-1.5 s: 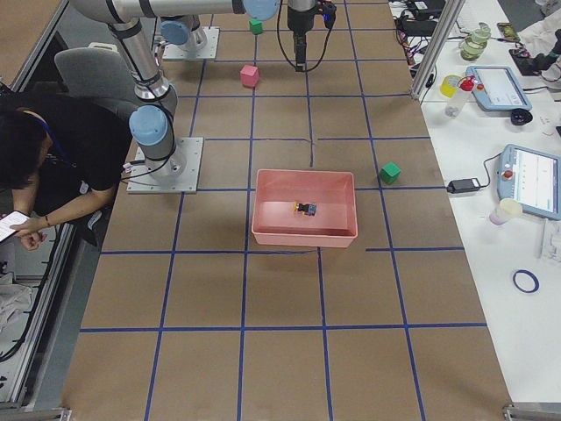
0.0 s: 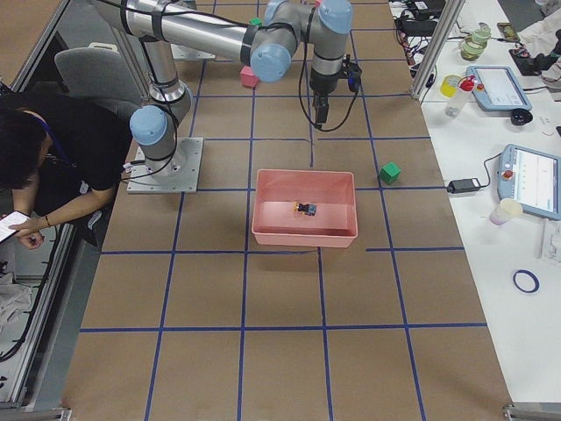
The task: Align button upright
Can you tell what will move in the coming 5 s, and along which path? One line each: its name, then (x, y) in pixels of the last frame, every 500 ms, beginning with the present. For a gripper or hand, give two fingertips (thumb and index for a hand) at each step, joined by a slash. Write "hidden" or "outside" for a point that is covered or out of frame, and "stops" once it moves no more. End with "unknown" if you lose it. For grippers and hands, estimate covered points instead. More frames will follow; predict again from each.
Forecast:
yellow-capped push button: (305, 209) (305, 209) (305, 209) (305, 209) (305, 209) (305, 209) (305, 209) (306, 210) (306, 210) (313, 202) (324, 186)
robot's right gripper: (316, 108)/(318, 128) (321, 163)/(322, 184) (315, 183)/(315, 205) (312, 188)/(313, 209) (313, 194)/(313, 215) (314, 197)/(314, 218) (312, 197)/(312, 218) (309, 200)/(309, 217) (309, 206)/(309, 215) (313, 205)/(314, 214) (326, 186)/(327, 196)

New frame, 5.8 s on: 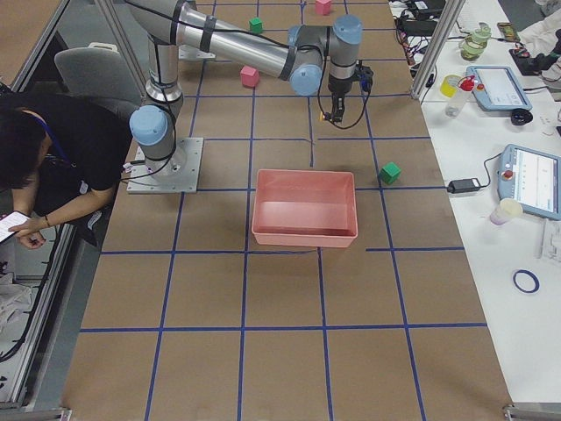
yellow-capped push button: (330, 117) (320, 100) (310, 85) (307, 88) stops
hand on the left: (45, 241)/(39, 246) (42, 237)/(35, 242) (39, 232)/(33, 238) (43, 211)/(35, 219) (44, 200)/(35, 210) (39, 203)/(32, 213) (35, 208)/(29, 219) (31, 220)/(31, 230) (27, 231)/(30, 239) (25, 236)/(25, 245) (26, 235)/(27, 244)
hand on the right: (9, 230)/(14, 236) (15, 214)/(19, 221) (21, 196)/(24, 204) (28, 154)/(24, 164) (31, 129)/(25, 140) (27, 130)/(25, 141) (24, 134)/(25, 144) (22, 150)/(24, 160) (24, 166)/(25, 174) (33, 182)/(36, 186) (34, 185)/(37, 190)
robot's left gripper: outside outside outside outside outside outside outside outside outside outside/(299, 1) (293, 10)/(298, 20)
robot's right gripper: (335, 114)/(336, 122) (318, 83)/(319, 90) (312, 83)/(313, 89) (311, 85)/(312, 91) (309, 87)/(310, 93) (309, 79)/(312, 91) (316, 79)/(318, 95) (312, 67)/(313, 85) (299, 50)/(299, 67) (304, 48)/(306, 65) (307, 52)/(308, 69)

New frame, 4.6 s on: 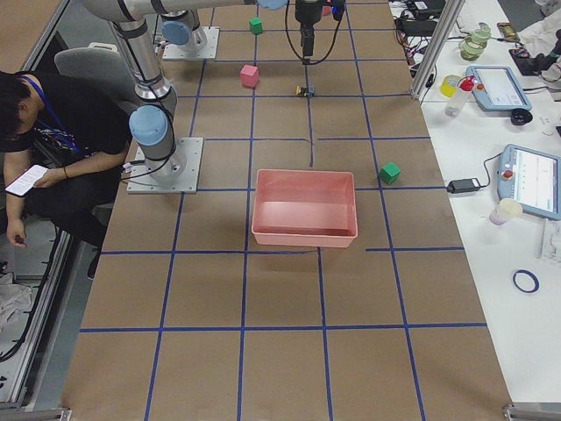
yellow-capped push button: (305, 91) (305, 91) (305, 91) (305, 91) (305, 91) (305, 91) (306, 91) (307, 90) (308, 85) (310, 78) (312, 71)
hand on the left: (25, 237)/(25, 246) (26, 235)/(27, 244) (29, 233)/(29, 243) (36, 234)/(37, 242) (38, 234)/(39, 241) (37, 234)/(37, 240) (34, 234)/(33, 241) (31, 234)/(30, 241) (32, 234)/(30, 241) stops
robot's left gripper: outside/(299, 3) (293, 13)/(298, 23) (292, 40)/(297, 50) (296, 59)/(302, 67) (299, 73)/(305, 81) (301, 80)/(304, 91) (301, 84)/(301, 96) (303, 88)/(303, 94) (310, 82)/(310, 88) (305, 70)/(308, 74) (308, 68)/(316, 70)

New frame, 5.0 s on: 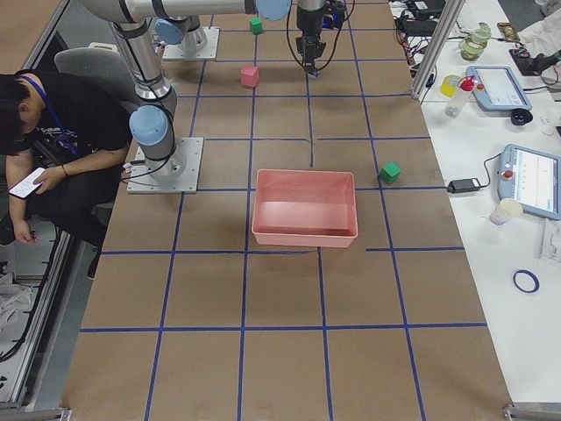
yellow-capped push button: (312, 71) (312, 78) (312, 84) (311, 86) stops
robot's left gripper: (307, 68)/(315, 70) (314, 77)/(323, 79) (308, 83)/(316, 85) (305, 85)/(313, 87) (302, 81)/(318, 85) (313, 60)/(331, 61) (311, 27)/(324, 29) outside/(306, 7) outside outside outside

